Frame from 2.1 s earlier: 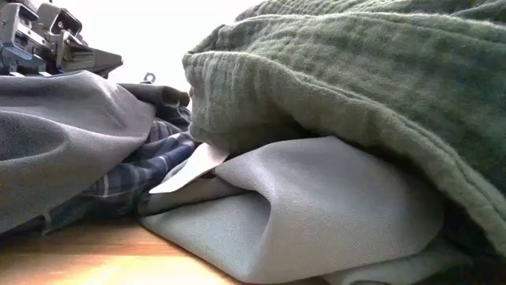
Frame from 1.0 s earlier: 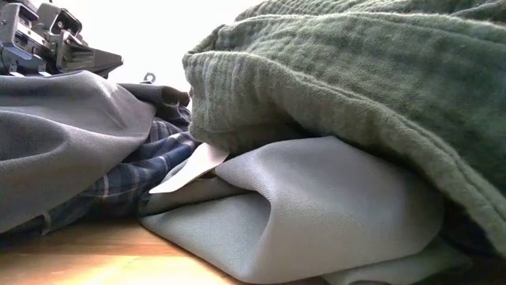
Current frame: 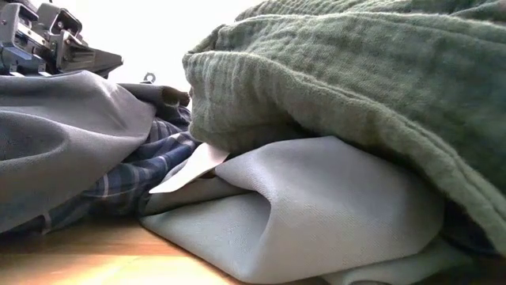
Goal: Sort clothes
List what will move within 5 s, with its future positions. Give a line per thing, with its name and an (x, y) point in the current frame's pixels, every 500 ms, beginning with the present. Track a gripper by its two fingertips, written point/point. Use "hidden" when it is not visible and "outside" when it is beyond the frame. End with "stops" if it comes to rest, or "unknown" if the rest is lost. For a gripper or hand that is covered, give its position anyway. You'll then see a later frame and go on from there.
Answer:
olive green garment: (368, 99) (368, 99) (368, 99) (379, 97) (378, 95) (296, 28) (304, 38) (293, 68) hidden hidden hidden
gray-teal garment: (307, 206) (307, 206) (307, 206) (328, 199) (364, 190) (364, 176) stops
robot's right gripper: outside outside (299, 29)/(299, 37) (323, 174)/(309, 172) (282, 72)/(282, 73) outside outside (274, 67)/(274, 67) (280, 115)/(282, 116) (319, 78)/(329, 79) (348, 115)/(359, 114)

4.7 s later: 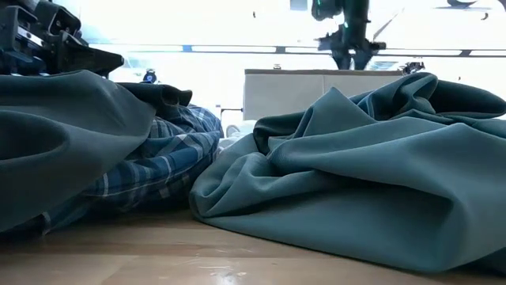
robot's right gripper: (339, 97)/(350, 96) (350, 115)/(357, 113) (342, 99)/(343, 99) (360, 109)/(365, 107) (367, 119)/(371, 116) (333, 95)/(339, 96) (354, 101)/(361, 101) (350, 108)/(351, 108) (288, 72)/(288, 72) (304, 84)/(304, 84) (320, 104)/(325, 106)

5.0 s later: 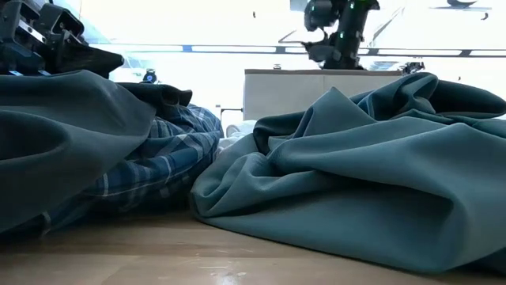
blue plaid garment: (133, 166) (133, 166) (133, 166) (133, 166) (133, 166) (132, 166) (165, 93) (215, 50) (258, 48) (295, 65) (303, 87)
dark gray garment: (70, 136) (70, 136) (70, 136) (70, 136) (70, 136) (68, 136) (88, 129) (100, 149) (103, 160) stops
robot's left gripper: (124, 62)/(124, 62) (124, 62)/(124, 62) (124, 62)/(124, 62) (125, 60)/(124, 60) (121, 21)/(121, 20) (121, 22)/(120, 21) (103, 3)/(102, 2) (97, 2)/(97, 2) (101, 11)/(101, 11) stops
robot's right gripper: (320, 104)/(325, 106) (293, 122)/(299, 125) (309, 160)/(314, 160) (245, 37)/(251, 42) (164, 56)/(173, 63) (165, 157)/(177, 160) (174, 28)/(174, 28) outside outside (287, 38)/(287, 38) (273, 137)/(273, 137)

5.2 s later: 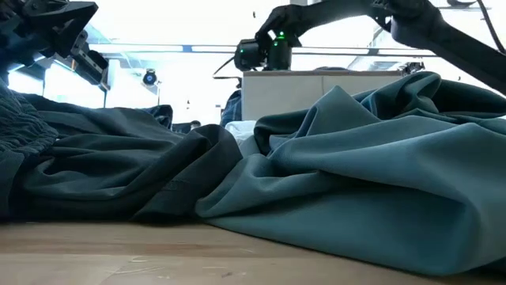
blue plaid garment: (299, 98) (300, 93) (300, 93) (297, 105) (296, 103) (296, 103) (298, 68) (305, 62) hidden hidden hidden
robot's left gripper: (100, 10)/(100, 10) (104, 12)/(104, 12) (111, 19)/(111, 18) (119, 26)/(119, 26) (134, 55)/(134, 55) (136, 67)/(136, 67) (134, 74)/(134, 74) (134, 75)/(134, 75) (134, 75)/(134, 75) (135, 76)/(135, 76) (133, 82)/(133, 82)
robot's right gripper: (271, 148)/(271, 148) (282, 68)/(287, 72) (298, 91)/(304, 92) (303, 172)/(309, 173) (276, 86)/(281, 88) (251, 102)/(254, 103) (280, 23)/(280, 23) (290, 54)/(290, 54) (290, 172)/(290, 172) (285, 103)/(290, 105) (289, 158)/(298, 159)

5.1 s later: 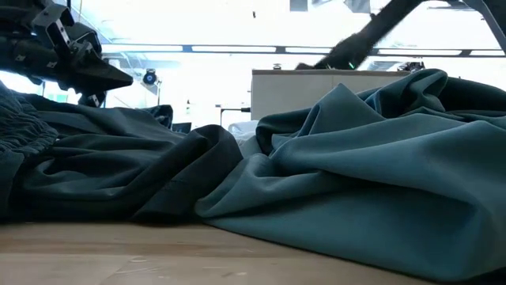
dark gray garment: (103, 160) (103, 160) (103, 160) (103, 160) (103, 160) (103, 160) (103, 160) (105, 159) (110, 158) (114, 160) (112, 163)
blue plaid garment: (150, 139) (150, 139) (150, 139) (150, 139) (150, 139) (150, 139) (150, 139) (158, 138) (171, 110) (176, 70) (175, 69)
robot's left gripper: (133, 82)/(133, 82) (134, 82)/(134, 82) (133, 82)/(133, 82) (134, 82)/(134, 82) (134, 83)/(134, 83) (135, 76)/(135, 75) (143, 93)/(138, 86) (134, 171)/(133, 172) (184, 40)/(184, 40) outside outside
robot's right gripper: (296, 174)/(305, 175) (290, 111)/(298, 114) (316, 153)/(327, 153) (308, 168)/(316, 166) (294, 107)/(303, 107) (290, 149)/(300, 149) (265, 22)/(274, 28) (252, 31)/(260, 38) (231, 37)/(240, 46) (200, 5)/(214, 24) (170, 25)/(175, 28)

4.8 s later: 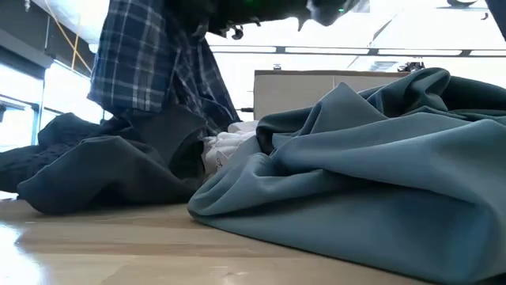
blue plaid garment: (161, 70) (196, 68) (231, 67) (280, 54) (320, 44) hidden (352, 85) (352, 87) hidden hidden hidden
robot's left gripper: outside outside outside (155, 21)/(154, 10) (154, 17)/(150, 5) (154, 17)/(150, 5) (154, 17)/(151, 6) (154, 19)/(151, 7) (159, 29)/(156, 19) stops
robot's right gripper: (165, 19)/(183, 31) (201, 14)/(201, 14) outside outside (295, 51)/(296, 51) (300, 164)/(300, 164) (285, 125)/(290, 128) (304, 64)/(309, 73) (301, 160)/(306, 161) (311, 147)/(316, 148) (275, 98)/(281, 99)

